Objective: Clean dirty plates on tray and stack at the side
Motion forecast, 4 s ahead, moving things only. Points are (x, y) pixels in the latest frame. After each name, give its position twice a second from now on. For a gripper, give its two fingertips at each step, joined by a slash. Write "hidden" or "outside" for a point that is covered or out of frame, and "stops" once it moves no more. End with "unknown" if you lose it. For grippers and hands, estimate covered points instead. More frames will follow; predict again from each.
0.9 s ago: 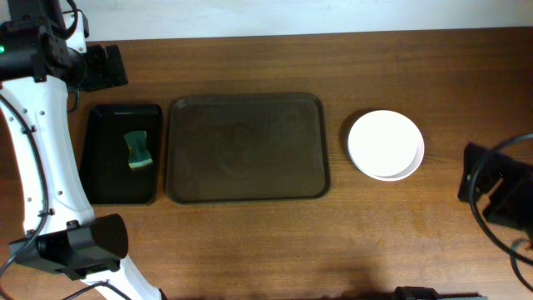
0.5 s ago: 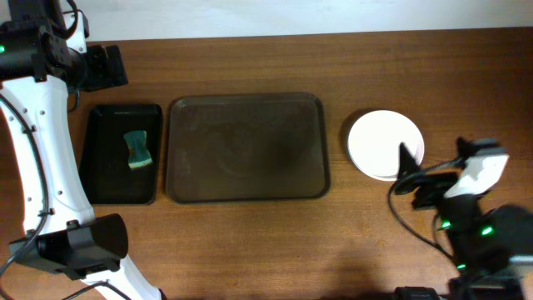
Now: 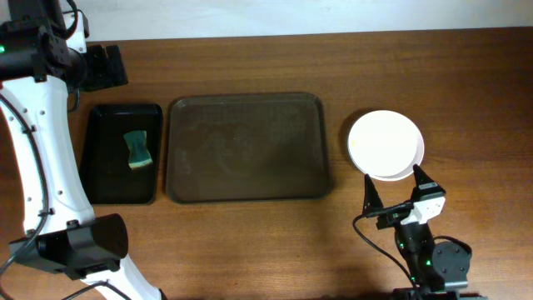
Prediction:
robot's left gripper: (73, 83)/(122, 72) (73, 83)/(122, 72) (71, 83)/(120, 72) (136, 67)/(188, 69) (117, 121)/(170, 123) (126, 181)/(175, 182) (129, 189)/(176, 192) stops
robot's right gripper: (368, 175)/(413, 166) (371, 183)/(414, 179) stops

